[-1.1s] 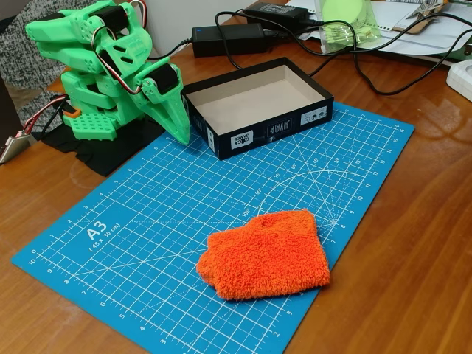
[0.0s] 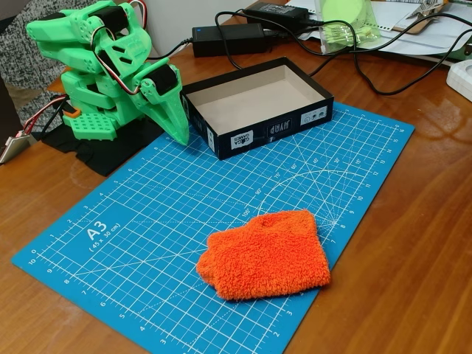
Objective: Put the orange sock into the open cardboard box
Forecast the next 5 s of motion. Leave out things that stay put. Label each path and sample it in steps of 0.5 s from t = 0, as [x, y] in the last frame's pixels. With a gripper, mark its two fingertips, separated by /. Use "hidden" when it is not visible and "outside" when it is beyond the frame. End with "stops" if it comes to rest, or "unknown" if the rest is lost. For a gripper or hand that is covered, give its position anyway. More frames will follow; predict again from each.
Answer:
orange fuzzy sock: [265, 257] [265, 257] [265, 257] [266, 260] [267, 265] [267, 266] [266, 264] [260, 253] [264, 233] [282, 167] [292, 90]
gripper: [187, 141]/[187, 141] [187, 141]/[187, 141] [189, 138]/[190, 138] [221, 177]/[230, 210] [245, 231]/[244, 273] [259, 233]/[271, 275] [259, 243]/[274, 288] [258, 247]/[259, 257] [254, 247]/[255, 249] [296, 150]/[297, 152] [287, 77]/[288, 78]

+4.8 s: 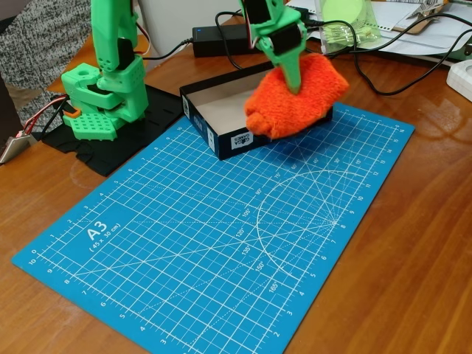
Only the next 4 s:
orange fuzzy sock: [296, 97] [287, 81] [278, 67] [270, 53] [274, 70] [279, 87] [282, 101] stops
gripper: [293, 89]/[294, 90] [284, 74]/[285, 75] [272, 43]/[273, 44] [266, 47]/[268, 48] [262, 45]/[272, 54] [274, 28]/[275, 29] outside outside outside

